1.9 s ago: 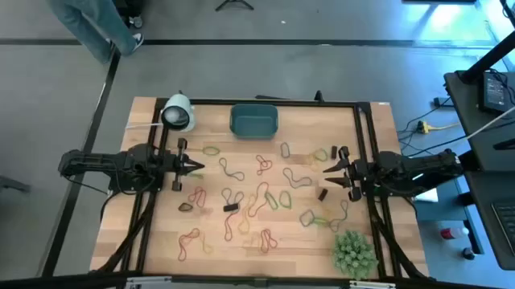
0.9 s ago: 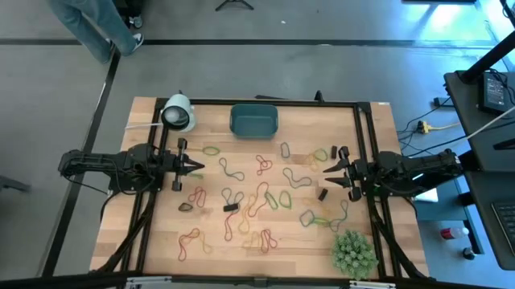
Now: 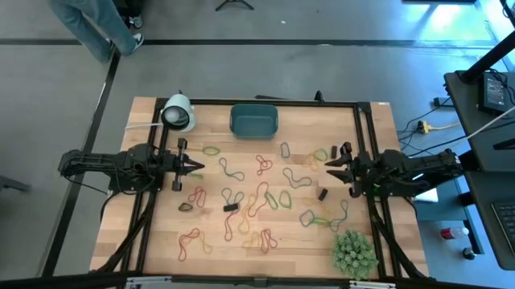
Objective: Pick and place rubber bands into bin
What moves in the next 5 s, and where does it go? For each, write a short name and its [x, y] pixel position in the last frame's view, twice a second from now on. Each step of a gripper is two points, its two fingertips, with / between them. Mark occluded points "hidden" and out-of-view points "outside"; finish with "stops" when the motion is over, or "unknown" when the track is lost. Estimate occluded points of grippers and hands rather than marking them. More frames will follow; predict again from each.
robot's right gripper: [327, 171]/[326, 165] [331, 168]/[329, 161] [324, 150]/[324, 144] [302, 123]/[305, 117] [309, 115]/[314, 113] [327, 138]/[333, 137] [333, 156]/[339, 156] [330, 154]/[335, 154] [332, 155]/[332, 155] [303, 120]/[303, 120] [253, 116]/[253, 116]

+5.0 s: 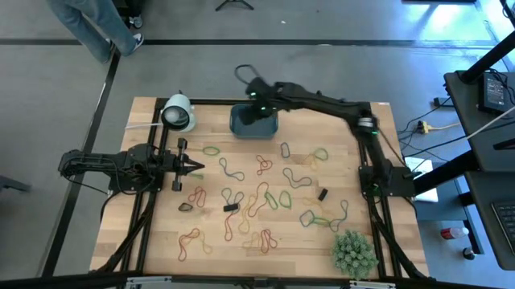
robot's left gripper: [205, 167]/[205, 167] [205, 167]/[205, 167] [205, 167]/[205, 167] [205, 167]/[205, 167] [205, 167]/[205, 167] [206, 166]/[206, 166] [216, 157]/[216, 157] [213, 147]/[216, 150] [206, 146]/[211, 149] [205, 149]/[208, 151] [212, 150]/[212, 150]
robot's right gripper: [253, 116]/[253, 116] [257, 129]/[259, 128] [253, 126]/[259, 123] [271, 120]/[272, 119] [269, 153]/[269, 153] [274, 179]/[274, 179] [303, 175]/[304, 175] [310, 176]/[310, 175] stops

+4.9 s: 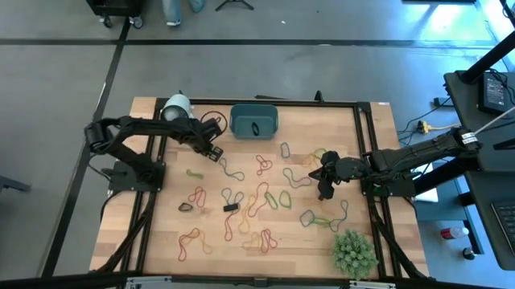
robot's left gripper: [209, 151]/[209, 151] [230, 121]/[230, 121] [254, 110]/[254, 110] [252, 120]/[253, 121] [249, 117]/[252, 121] [252, 120]/[252, 120] [236, 146]/[236, 146] [222, 153]/[222, 153] [215, 153]/[215, 153] [215, 157]/[215, 157] [215, 158]/[215, 158]
robot's right gripper: [309, 176]/[309, 175] [309, 176]/[309, 175] [308, 176]/[308, 175] [308, 175]/[308, 174] [308, 175]/[308, 174] [308, 175]/[308, 174] [308, 175]/[308, 174] [305, 165]/[305, 165] [299, 150]/[299, 150] [293, 150]/[298, 148] [286, 150]/[292, 148]

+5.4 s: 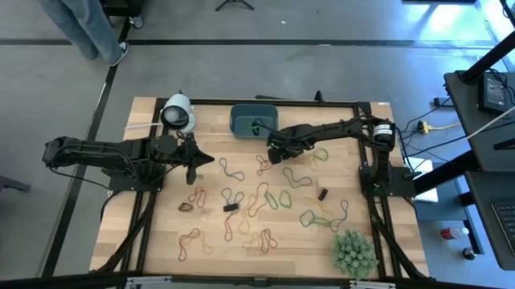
robot's left gripper: [215, 159]/[215, 159] [215, 159]/[215, 159] [214, 152]/[214, 152] [213, 142]/[213, 142] [211, 139]/[212, 139] [212, 140]/[212, 140] [213, 146]/[213, 146] [213, 148]/[213, 148] [217, 142]/[217, 142] [231, 147]/[233, 150] [240, 163]/[241, 169]
robot's right gripper: [286, 156]/[291, 154] [293, 162]/[293, 162] [298, 148]/[298, 148] [274, 104]/[274, 104] [262, 120]/[262, 120] [264, 120]/[266, 118] [265, 122]/[268, 118] [265, 115]/[268, 112] [282, 121]/[282, 121] [305, 155]/[305, 155] [313, 165]/[313, 164]

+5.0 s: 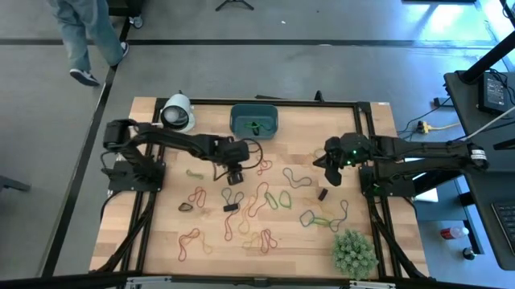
robot's left gripper: [240, 163]/[241, 169] [231, 176]/[231, 180] [230, 179]/[230, 179] [242, 148]/[242, 148] [251, 112]/[251, 112] [246, 117]/[246, 117] [244, 114]/[247, 119] [244, 117]/[247, 121] [230, 156]/[230, 156] [217, 168]/[217, 168] [213, 168]/[213, 168]
robot's right gripper: [313, 165]/[313, 164] [314, 166]/[314, 165] [314, 166]/[314, 165] [313, 166]/[313, 165] [311, 164]/[311, 164] [312, 149]/[312, 148] [312, 147]/[313, 146] [312, 147]/[313, 146] [311, 149]/[312, 149] [306, 156]/[306, 156] [283, 186]/[283, 185]

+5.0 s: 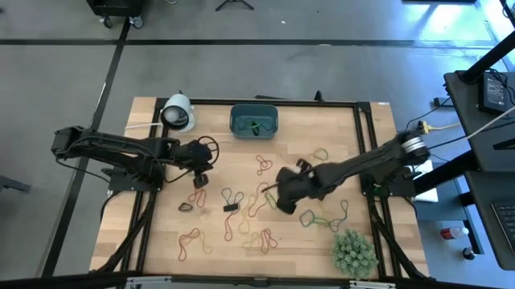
robot's right gripper: [283, 186]/[283, 185] [272, 201]/[274, 196] [273, 199]/[275, 196] [277, 198]/[277, 198] [294, 159]/[294, 159] [267, 114]/[267, 114] [256, 121]/[256, 120] [257, 121]/[260, 116] [254, 110]/[257, 106] [258, 118]/[258, 118] [259, 121]/[260, 120]

